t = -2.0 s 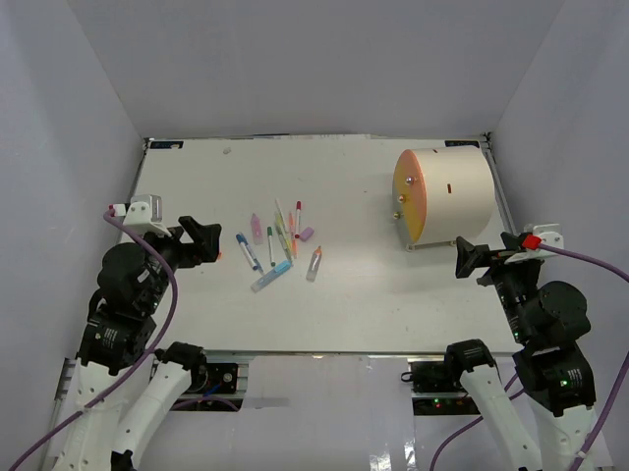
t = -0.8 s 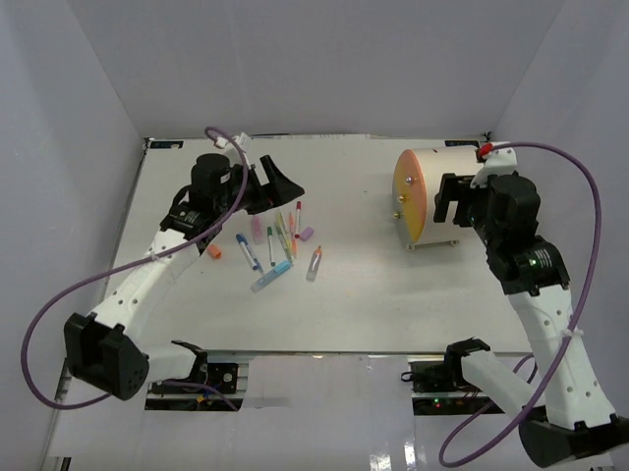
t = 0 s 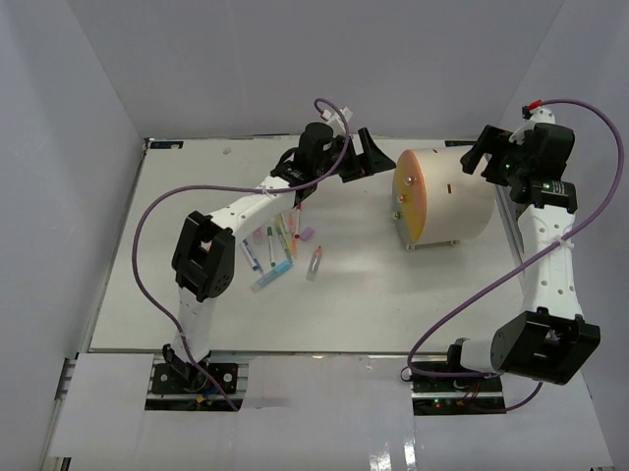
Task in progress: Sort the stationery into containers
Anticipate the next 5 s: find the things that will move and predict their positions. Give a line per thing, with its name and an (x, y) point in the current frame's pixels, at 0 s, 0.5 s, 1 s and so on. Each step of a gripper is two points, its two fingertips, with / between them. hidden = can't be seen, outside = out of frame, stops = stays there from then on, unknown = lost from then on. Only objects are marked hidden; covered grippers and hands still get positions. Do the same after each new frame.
orange drawer: (414, 183) (414, 183) (411, 183) (409, 183) (408, 183) (405, 184) (400, 186) (394, 187) stops
robot's left gripper: (375, 172)/(395, 166) (391, 179)/(410, 174) (398, 180)/(412, 175) (400, 182)/(410, 179) (403, 181)/(409, 179) (399, 183)/(403, 182) (376, 186)/(380, 185) (360, 192)/(376, 187) (318, 181)/(342, 176) (232, 253)/(259, 243) (230, 257)/(248, 247)
robot's right gripper: (464, 158)/(496, 167) (459, 169)/(489, 178) (456, 170)/(484, 178) (456, 171)/(484, 179) (455, 171)/(483, 179) (455, 172)/(483, 179) (454, 173)/(482, 180) (456, 174)/(484, 181) (462, 168)/(494, 173) (446, 182)/(480, 183) (426, 208)/(460, 205)

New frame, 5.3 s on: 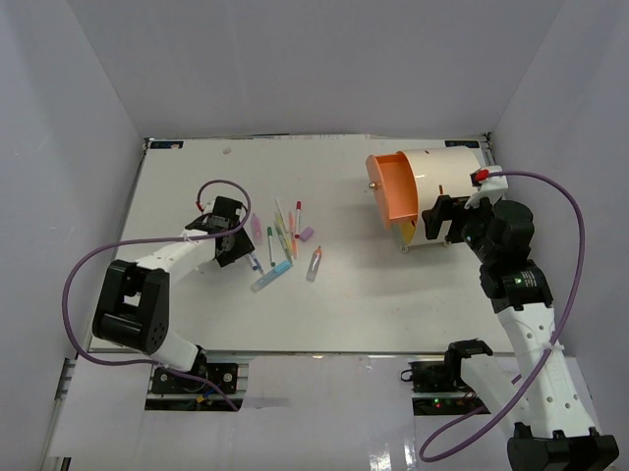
blue-capped white marker: (247, 251) (247, 251) (247, 251) (245, 252) (244, 251) (261, 225) (330, 156) (388, 162) (392, 191) hidden hidden
robot's left gripper: (233, 259)/(248, 251) (235, 259)/(246, 253) (236, 258)/(247, 252) (240, 251)/(250, 244) (243, 254)/(248, 251) (255, 229)/(257, 228) (340, 146)/(342, 145) (392, 161)/(394, 160) (389, 164)/(401, 157) (338, 169)/(360, 161) (259, 228)/(278, 222)
robot's right gripper: (424, 211)/(458, 208) (423, 213)/(457, 209) (423, 213)/(457, 209) (422, 215)/(457, 210) (424, 217)/(459, 212) (425, 217)/(460, 212) (426, 217)/(461, 211) (428, 221)/(464, 214) stops

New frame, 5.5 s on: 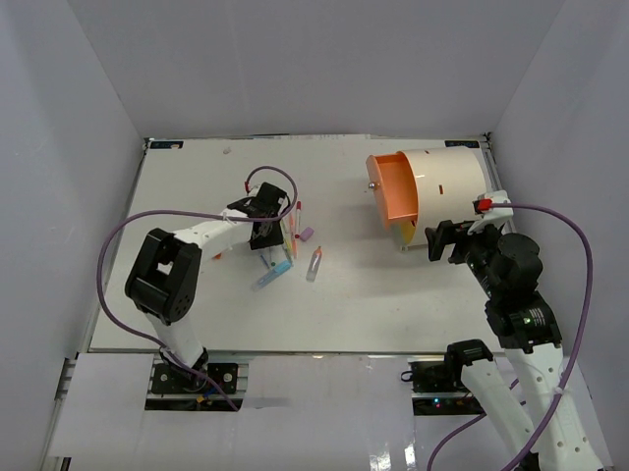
green-capped white marker: (271, 246) (270, 246) (277, 226) (318, 191) (382, 160) (390, 169) (388, 183) (387, 193) (387, 193) hidden (387, 193)
robot's left gripper: (263, 246)/(276, 243) (266, 248)/(273, 247) (272, 239)/(275, 239) (311, 158)/(313, 156) (387, 157)/(390, 155) (386, 163)/(398, 155) (352, 171)/(369, 165) (261, 199)/(278, 193) (206, 211)/(231, 201) (205, 233)/(234, 224) (205, 230)/(234, 221)
robot's right gripper: (427, 228)/(462, 221) (426, 230)/(462, 224) (426, 231)/(461, 225) (426, 231)/(461, 225) (428, 231)/(463, 225) (429, 233)/(465, 226) (428, 234)/(464, 226) (426, 231)/(462, 222) (403, 165)/(439, 154) (296, 180)/(327, 169) (290, 213)/(315, 208)

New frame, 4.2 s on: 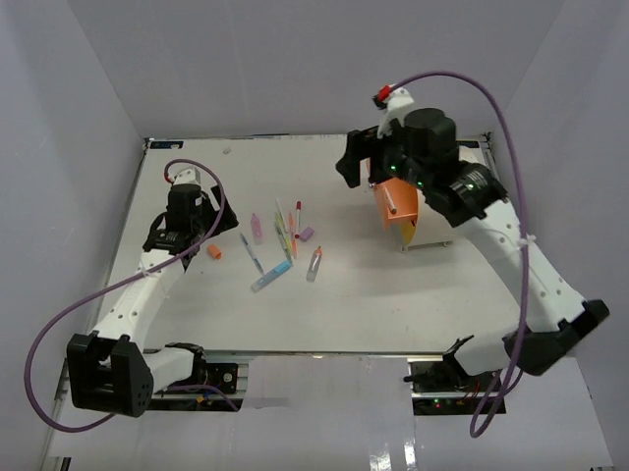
red-capped white marker: (298, 219) (298, 219) (298, 219) (298, 219) (298, 219) (298, 215) (298, 174) (384, 160) (388, 188) hidden hidden
robot's right gripper: (339, 164)/(371, 152) (285, 195)/(316, 186) (293, 215)/(313, 212) (292, 215)/(305, 213) (297, 220)/(305, 219) (299, 218)/(302, 217) (295, 168)/(298, 167) (382, 160)/(386, 159) (388, 182)/(405, 178) (369, 149)/(391, 143) (293, 182)/(309, 175)

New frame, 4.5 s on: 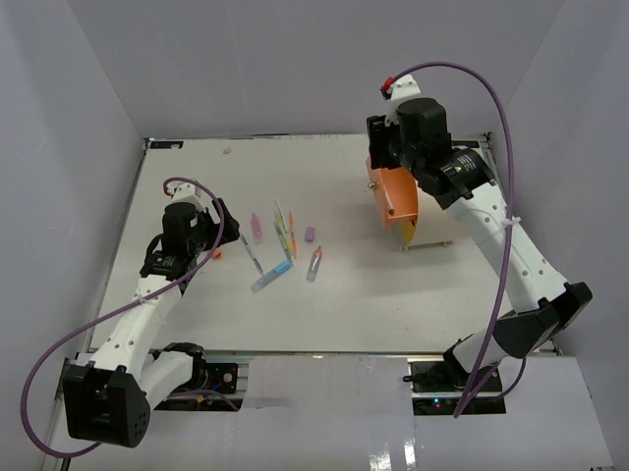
white pen: (282, 216) (282, 216) (282, 216) (282, 216) (282, 216) (282, 216) (288, 176) (352, 149) (386, 169) (398, 195) (394, 196)
robot's left gripper: (207, 231)/(236, 223) (207, 231)/(236, 223) (207, 232)/(236, 224) (207, 232)/(236, 224) (207, 232)/(236, 224) (207, 232)/(236, 224) (207, 232)/(236, 224) (210, 233)/(239, 225) (212, 233)/(241, 226) (216, 232)/(244, 226) (262, 208)/(288, 211)
robot's right gripper: (369, 149)/(391, 143) (293, 182)/(309, 176) (284, 209)/(292, 205) (278, 210)/(285, 206) (280, 214)/(286, 211) (282, 215)/(285, 213) (280, 198)/(283, 196) (354, 138)/(358, 137) (389, 182)/(393, 181) (392, 186)/(409, 182) (427, 160)/(463, 160)

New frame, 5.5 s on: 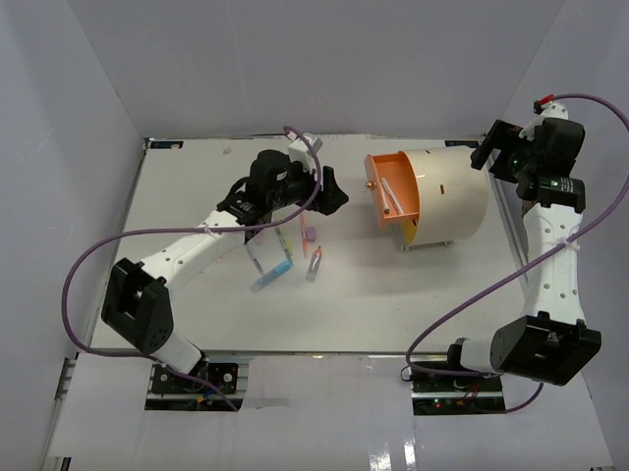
orange drawer: (392, 187) (396, 187) (402, 185) (408, 183) stops
green-capped white marker: (383, 194) (390, 194) (400, 194) hidden hidden hidden hidden hidden hidden hidden hidden
white pen: (392, 196) (399, 196) (407, 195) hidden hidden hidden hidden hidden hidden hidden hidden
robot's left gripper: (323, 188)/(348, 198) (354, 181)/(377, 196) (377, 183)/(398, 201) (387, 177)/(408, 196) (371, 196)/(392, 213) (375, 190)/(391, 209) (387, 195)/(397, 213) (393, 197)/(400, 209) (396, 199)/(400, 208) stops
robot's right gripper: (473, 154)/(505, 164) (457, 161)/(485, 171) (452, 164)/(478, 173) stops

